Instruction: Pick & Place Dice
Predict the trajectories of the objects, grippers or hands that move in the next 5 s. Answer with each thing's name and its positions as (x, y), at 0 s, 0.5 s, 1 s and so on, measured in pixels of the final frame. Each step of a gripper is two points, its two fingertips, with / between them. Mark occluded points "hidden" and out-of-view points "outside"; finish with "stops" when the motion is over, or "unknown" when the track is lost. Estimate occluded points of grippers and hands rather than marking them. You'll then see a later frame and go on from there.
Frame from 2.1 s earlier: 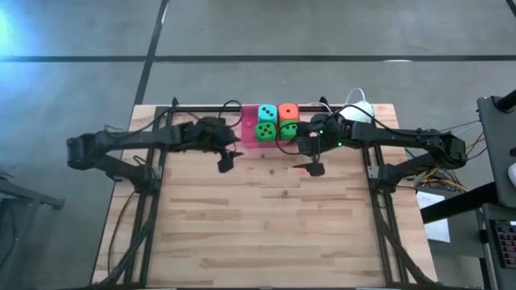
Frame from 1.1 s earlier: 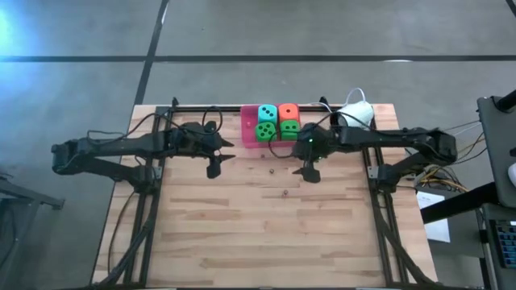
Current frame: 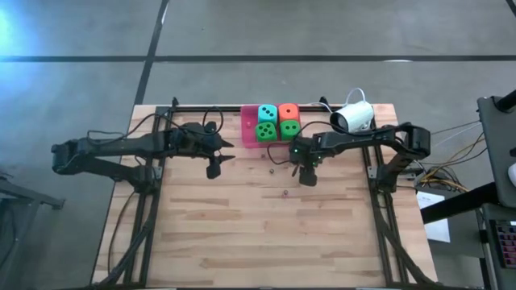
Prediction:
robot's right gripper: (300, 172)/(301, 165) (301, 172)/(301, 166) (301, 173)/(302, 168) (301, 171)/(301, 169) (279, 153)/(279, 151) (273, 128)/(273, 125) (267, 124)/(267, 122) (255, 124)/(256, 122) (253, 123)/(254, 119) (256, 123)/(258, 116) (258, 120)/(261, 113)

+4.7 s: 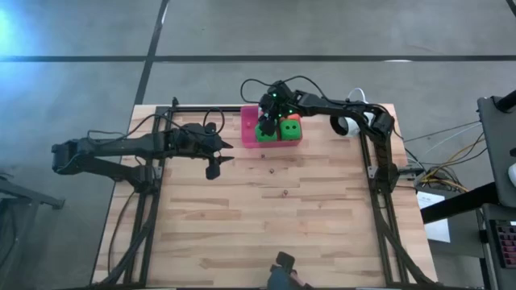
robot's right gripper: (257, 120)/(260, 113) (257, 120)/(259, 113) (257, 121)/(259, 114) (258, 119)/(260, 112) (269, 143)/(269, 135) (284, 179)/(282, 172) (288, 188)/(285, 181) (286, 196)/(281, 190) stops

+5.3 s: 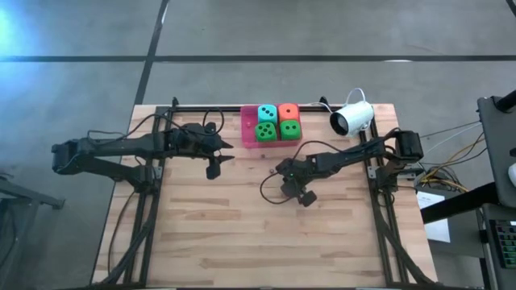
robot's left gripper: (233, 148)/(234, 157) (233, 148)/(234, 157) (233, 147)/(234, 157) (233, 147)/(234, 158) (233, 147)/(234, 158) (233, 148)/(234, 157) (233, 148)/(234, 157) (233, 148)/(234, 158) (234, 152)/(235, 163) (250, 165)/(248, 175) (268, 170)/(266, 177)
robot's right gripper: (284, 193)/(282, 190) (283, 192)/(282, 191) (283, 192)/(282, 190) (277, 183)/(276, 181) (265, 143)/(265, 140) (255, 131)/(255, 128) (249, 129)/(249, 126) (255, 131)/(256, 123) (277, 152)/(276, 145) (294, 176)/(292, 168) (301, 180)/(299, 173)

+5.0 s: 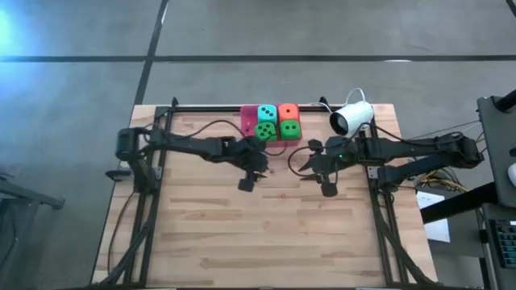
robot's left gripper: (268, 170)/(266, 177) (271, 167)/(268, 173) (275, 168)/(273, 174) (275, 169)/(272, 174) (274, 169)/(272, 174) (273, 167)/(271, 172) (274, 174)/(271, 179) (273, 175)/(270, 180) (272, 177)/(271, 179) (269, 157)/(268, 160) (257, 132)/(258, 134)

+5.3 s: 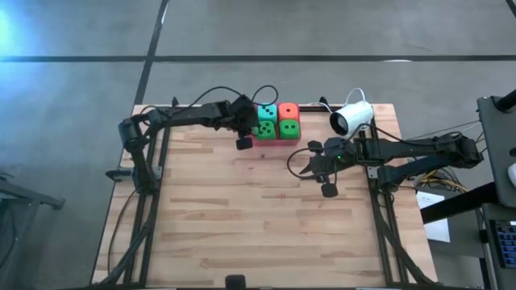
robot's left gripper: (251, 127)/(252, 130) (251, 125)/(253, 133) (252, 124)/(253, 136) (267, 155)/(265, 168) (280, 177)/(278, 188) (285, 191)/(283, 200) (285, 194)/(283, 201) (284, 196)/(283, 198) (275, 174)/(275, 177) (254, 138)/(255, 141) (244, 128)/(245, 131)

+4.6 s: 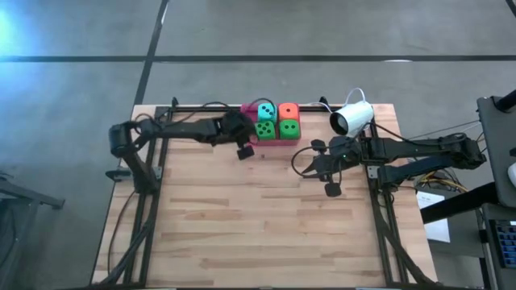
robot's left gripper: (250, 133)/(251, 135) (246, 128)/(247, 130) (247, 126)/(249, 131) (244, 124)/(249, 133) (241, 124)/(247, 135) (238, 126)/(244, 137) (242, 124)/(247, 134) (264, 153)/(264, 163) (265, 153)/(265, 161) stops

